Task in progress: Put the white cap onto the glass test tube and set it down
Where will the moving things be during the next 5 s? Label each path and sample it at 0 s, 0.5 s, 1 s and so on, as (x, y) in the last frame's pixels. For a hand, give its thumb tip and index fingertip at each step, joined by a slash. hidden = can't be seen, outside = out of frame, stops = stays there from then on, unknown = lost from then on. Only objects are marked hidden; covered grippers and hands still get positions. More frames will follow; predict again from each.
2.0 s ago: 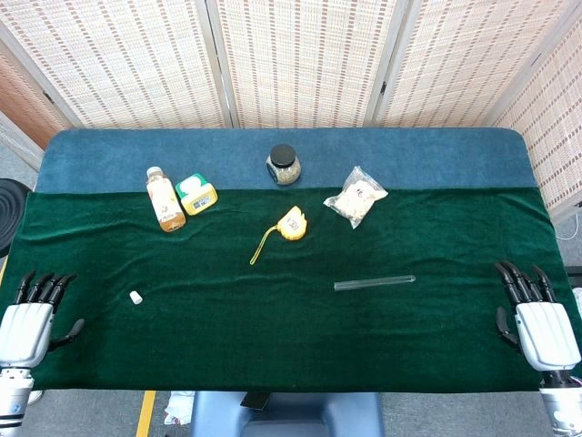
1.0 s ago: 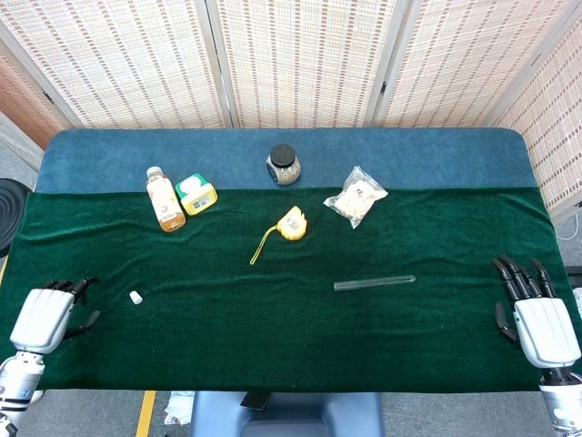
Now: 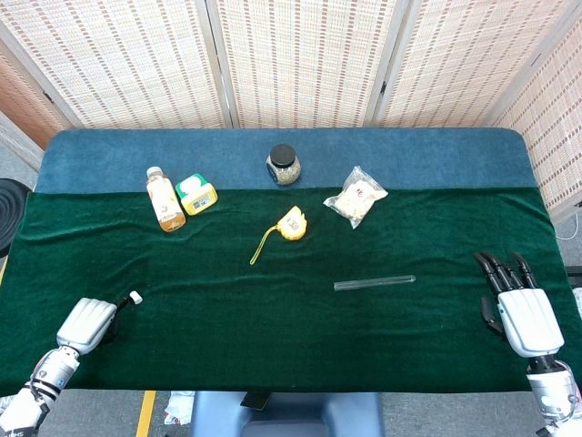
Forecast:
white cap: (136, 298) (136, 298) (132, 296) (130, 293) (130, 289) stops
left robot hand: (116, 319)/(131, 299) (122, 318)/(136, 299) (119, 316)/(131, 298) (116, 310)/(128, 295) (114, 304)/(127, 289) (115, 300)/(122, 273) (122, 296)/(125, 272) (128, 294)/(129, 278) stops

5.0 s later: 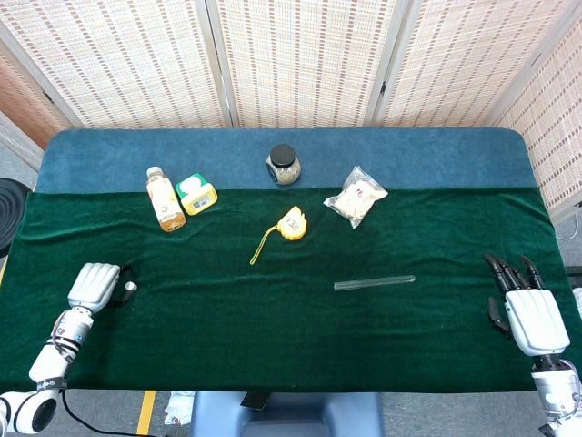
white cap: (131, 287) (141, 284) (142, 294) (143, 297) (144, 298) (143, 298) (141, 297) (149, 288) (172, 276) (198, 273) (213, 278)
glass test tube: (375, 283) (375, 283) (375, 283) (375, 283) (375, 283) (375, 283) (373, 283) (363, 283) (330, 285) (291, 288) (270, 289)
left robot hand: (130, 291)/(131, 280) (141, 290)/(138, 277) (141, 299)/(140, 287) (142, 301)/(140, 290) (143, 302)/(142, 290) (142, 302)/(140, 290) (140, 302)/(138, 290) (147, 294)/(146, 281) (168, 282)/(168, 269) (193, 279)/(193, 266) (208, 285)/(208, 271)
right robot hand: (491, 298)/(484, 256) (447, 290)/(434, 254) (389, 288)/(379, 268) (380, 291)/(369, 269) (379, 289)/(370, 270) (376, 289)/(370, 275) (374, 288)/(369, 277) (363, 288)/(358, 277) (328, 291)/(325, 278) (288, 293)/(286, 280) (267, 295)/(264, 282)

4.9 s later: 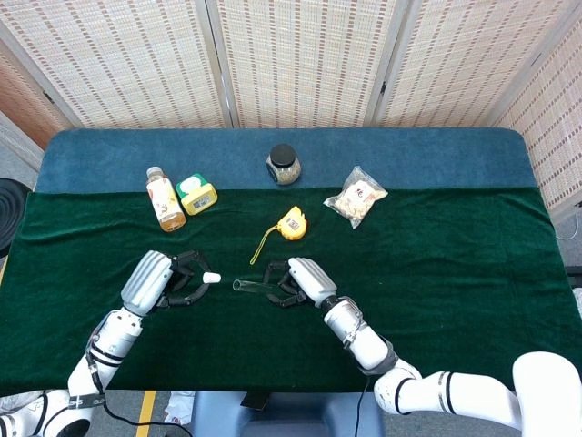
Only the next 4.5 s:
white cap: (212, 278) (218, 281) (220, 282) (223, 284) (224, 285) (229, 285) (253, 289) (289, 293) (306, 300) (318, 313)
glass test tube: (271, 290) (266, 289) (263, 289) (260, 288) (259, 288) (264, 287) (290, 285) (326, 281) (338, 282) (342, 288)
left robot hand: (206, 284)/(206, 270) (213, 289)/(214, 274) (215, 290)/(216, 275) (218, 290)/(218, 276) (220, 291)/(220, 276) (216, 293)/(221, 262) (201, 294)/(209, 248) (180, 294)/(187, 249) (166, 295)/(169, 250) (151, 295)/(152, 251)
right robot hand: (268, 295)/(265, 282) (263, 294)/(260, 281) (259, 294)/(257, 281) (257, 293)/(254, 281) (254, 293)/(252, 280) (260, 292)/(258, 280) (288, 290)/(286, 278) (325, 286)/(322, 275) (344, 279)/(336, 264) (357, 273)/(345, 251)

